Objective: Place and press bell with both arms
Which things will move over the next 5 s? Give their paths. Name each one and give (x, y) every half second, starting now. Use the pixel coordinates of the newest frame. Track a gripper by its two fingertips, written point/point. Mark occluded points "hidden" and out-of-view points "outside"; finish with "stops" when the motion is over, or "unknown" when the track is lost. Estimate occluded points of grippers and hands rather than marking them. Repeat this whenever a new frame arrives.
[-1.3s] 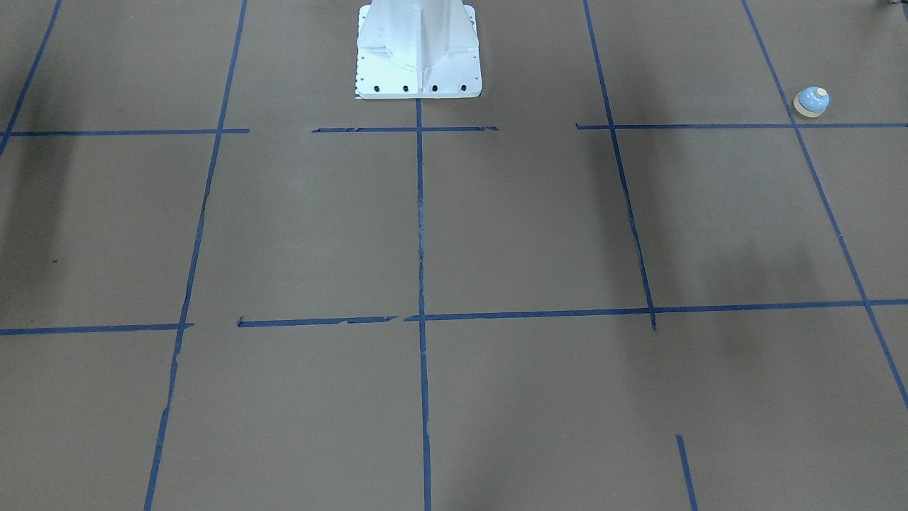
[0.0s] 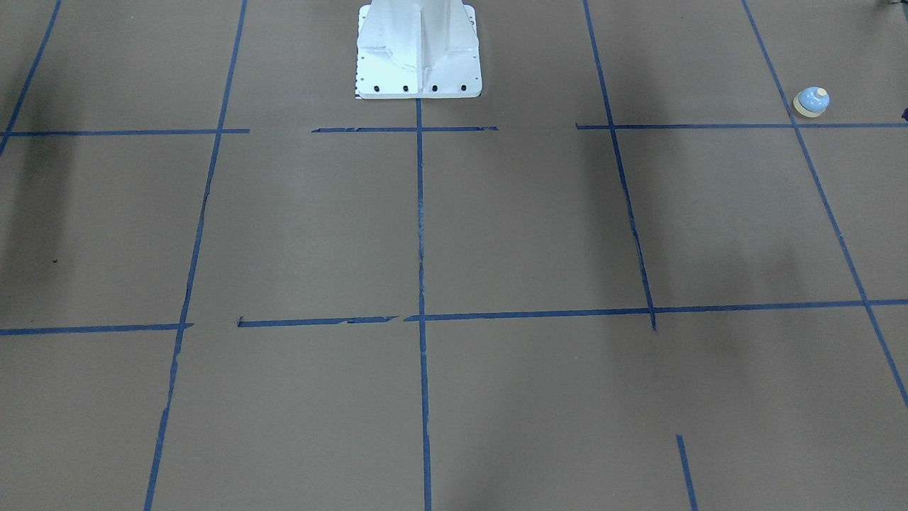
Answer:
light blue bell: (812, 102) (812, 102) (812, 102) (812, 102) (812, 102) (812, 102) (812, 102) (812, 102) (812, 102) (809, 103) (785, 114)
robot's left gripper: outside/(907, 119) outside/(907, 118) outside outside/(897, 129) (885, 140)/(841, 137) (850, 122)/(809, 117) (839, 118)/(799, 109) (834, 108)/(795, 98) (832, 106)/(794, 96) (828, 105)/(795, 97) (802, 110)/(777, 100)

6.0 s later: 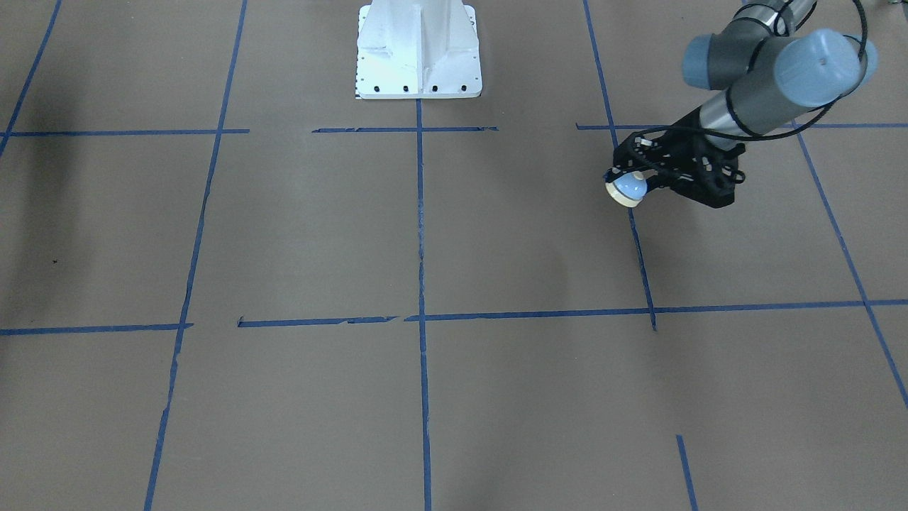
light blue bell: (627, 189) (543, 213) (460, 236) (419, 253) (422, 261) (426, 270) stops
robot's left gripper: (635, 191)/(607, 180) (521, 216)/(486, 210) (443, 240)/(408, 239) (437, 245)/(403, 245) (442, 251)/(407, 251) (440, 262)/(393, 260) (480, 270)/(425, 266) (632, 249)/(577, 241) (756, 241)/(700, 230) (793, 230)/(735, 218) (796, 224)/(738, 213)
robot's right gripper: outside outside outside outside outside outside outside (123, 250)/(60, 258) (323, 237)/(275, 233) (398, 250)/(391, 249) (416, 253)/(416, 253)

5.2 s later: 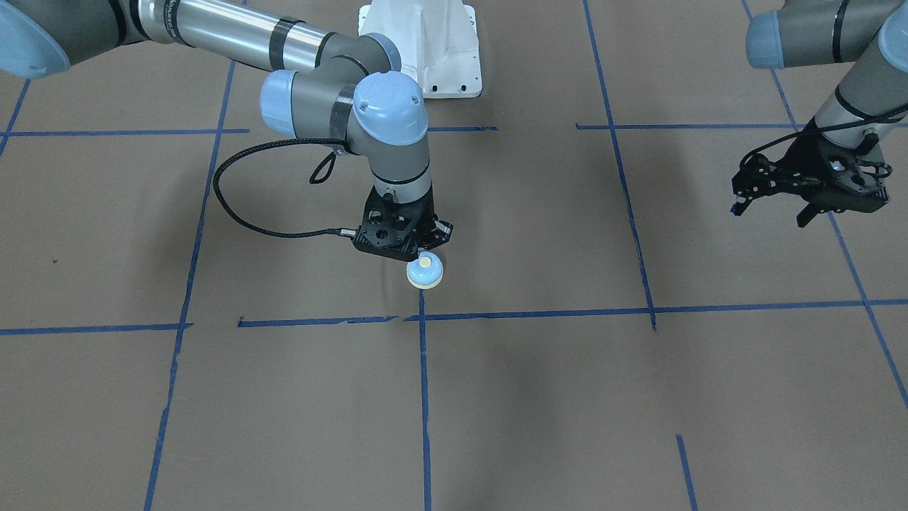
robot's left gripper: (796, 222)/(738, 211) (797, 217)/(739, 206) (797, 216)/(739, 205) (797, 216)/(739, 205) (800, 214)/(743, 204) (832, 203)/(774, 192) (907, 173)/(849, 159) outside outside outside outside
robot's right gripper: (417, 253)/(417, 253) (424, 258)/(424, 258) (429, 262)/(429, 262) (428, 256)/(428, 256) (326, 246)/(326, 246) (109, 251)/(88, 250) outside outside outside outside outside

